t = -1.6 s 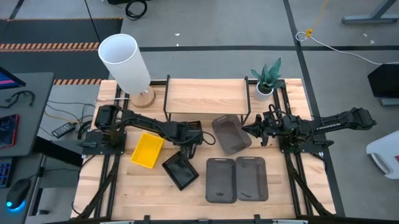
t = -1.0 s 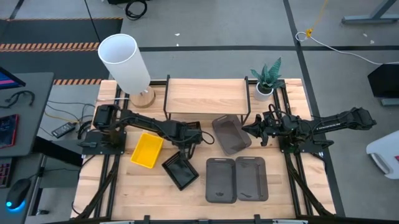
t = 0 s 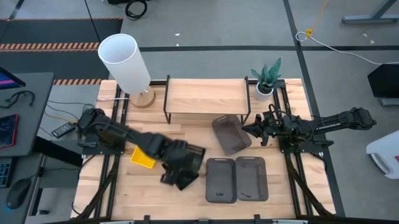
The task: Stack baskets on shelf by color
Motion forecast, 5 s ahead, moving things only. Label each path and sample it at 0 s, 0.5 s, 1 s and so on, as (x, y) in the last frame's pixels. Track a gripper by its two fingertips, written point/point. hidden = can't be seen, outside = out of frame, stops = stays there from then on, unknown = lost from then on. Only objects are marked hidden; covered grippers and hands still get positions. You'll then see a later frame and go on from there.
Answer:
black plastic basket: (187, 157) (185, 161) (182, 165) (180, 167) (179, 169) stops
robot's left gripper: (181, 168)/(181, 168) (174, 173)/(174, 173) (174, 174)/(174, 174) (173, 176)/(173, 176) (171, 177)/(170, 179) (175, 175)/(170, 182) (193, 172)/(193, 178) (198, 161)/(199, 163) (190, 143)/(190, 143) (179, 127)/(179, 128) (174, 121)/(174, 121)
robot's right gripper: (241, 128)/(241, 127) (241, 128)/(241, 127) (241, 127)/(241, 127) (241, 127)/(241, 127) (241, 127)/(241, 127) (241, 127)/(241, 127) (241, 127)/(241, 127) (248, 117)/(247, 116) (248, 117)/(247, 117) (232, 120)/(233, 119) (222, 137)/(223, 135)

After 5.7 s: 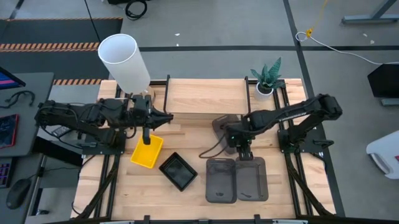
gray translucent basket: (231, 134) (231, 134) (231, 134) (231, 134) (231, 138) (228, 141) (233, 151) (245, 167) (258, 172) (258, 172) (255, 170)
robot's left gripper: (173, 116)/(173, 117) (165, 120)/(165, 120) (164, 115)/(164, 116) (164, 115)/(164, 116) (164, 115)/(164, 116) (164, 115)/(164, 116) (164, 113)/(164, 114) (163, 109)/(163, 110) (163, 109)/(163, 110) (163, 107)/(163, 108) (162, 106)/(162, 107)
robot's right gripper: (238, 152)/(237, 145) (239, 157)/(237, 149) (238, 157)/(236, 150) (237, 156)/(237, 153) (236, 159)/(236, 159) (234, 156)/(234, 156) (237, 162)/(237, 162) (257, 185)/(257, 185) (267, 193)/(267, 193) (263, 194)/(263, 193) (258, 196)/(258, 196)

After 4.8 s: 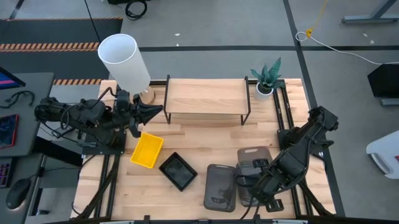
gray translucent basket: (256, 169) (253, 170) (259, 174) (262, 181) (263, 185) (262, 188) (264, 180) (263, 174) stops
gray translucent basket: (254, 184) (254, 184) (258, 187) (260, 192) (261, 193) (261, 190) (264, 180) (263, 174) stops
robot's left gripper: (162, 107)/(162, 107) (162, 106)/(162, 107) (162, 106)/(162, 107) (162, 106)/(162, 107) (163, 107)/(163, 108) (163, 106)/(163, 108) (162, 106)/(163, 108) (163, 109)/(163, 111) (163, 110)/(163, 111) (164, 111)/(164, 113) (165, 124)/(165, 125)
robot's right gripper: (261, 193)/(261, 192) (256, 198)/(256, 198) (263, 201)/(263, 200) (267, 199)/(267, 199) (271, 211)/(271, 211) (267, 211)/(267, 211) (264, 203)/(264, 202) (261, 194)/(261, 193) (260, 199)/(260, 191) (261, 204)/(260, 194) (250, 201)/(250, 190)

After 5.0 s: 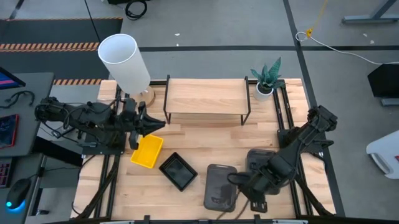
gray translucent basket: (220, 188) (220, 188) (220, 188) (220, 188) (220, 188) (220, 188) (220, 188) (222, 188) (230, 186) (246, 179) (258, 174)
robot's left gripper: (165, 124)/(165, 125) (164, 128)/(164, 129) (164, 136)/(164, 136) stops
robot's right gripper: (251, 201)/(251, 191) (232, 189)/(235, 180) (223, 181)/(225, 173) (218, 171)/(219, 163) (220, 170)/(221, 162) (218, 171)/(219, 163) (217, 171)/(218, 164) (218, 169)/(218, 167) (220, 170)/(220, 170) (231, 158)/(231, 158) (253, 151)/(253, 151)

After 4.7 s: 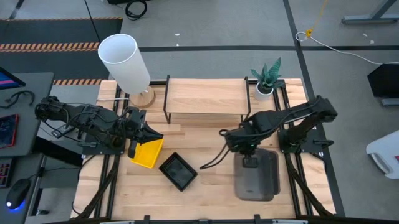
gray translucent basket: (254, 176) (261, 173) stops
robot's right gripper: (242, 154)/(242, 154) (258, 149)/(258, 149) (256, 148)/(256, 148) (255, 149)/(255, 148) (255, 151)/(255, 147) (255, 154)/(256, 150) (251, 150)/(251, 146) (246, 150)/(247, 146) (254, 153)/(256, 144) (255, 157)/(256, 148) (253, 155)/(253, 151)

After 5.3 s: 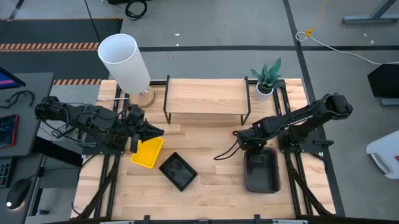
gray translucent basket: (262, 170) (252, 168) (242, 146) (233, 117) (239, 99) (241, 93) (238, 92) stops
gray translucent basket: (262, 170) (252, 167) (244, 145) (235, 115) (241, 97) (242, 91) (239, 90) stops
gray translucent basket: (261, 171) (250, 169) (241, 147) (232, 117) (238, 100) (239, 95) (237, 94) stops
robot's left gripper: (164, 132)/(163, 133) (164, 132)/(163, 133) (164, 132)/(164, 133) (163, 133)/(163, 134) (164, 130)/(164, 130) (164, 121)/(164, 122) stops
robot's right gripper: (252, 155)/(252, 154) (242, 150)/(242, 150) (234, 129)/(234, 128) (226, 98)/(226, 97) (234, 81)/(234, 80) (232, 78)/(232, 78) (229, 80)/(229, 77) (232, 77)/(232, 73) (230, 74)/(231, 69) (209, 89)/(209, 84) (217, 101)/(218, 96)

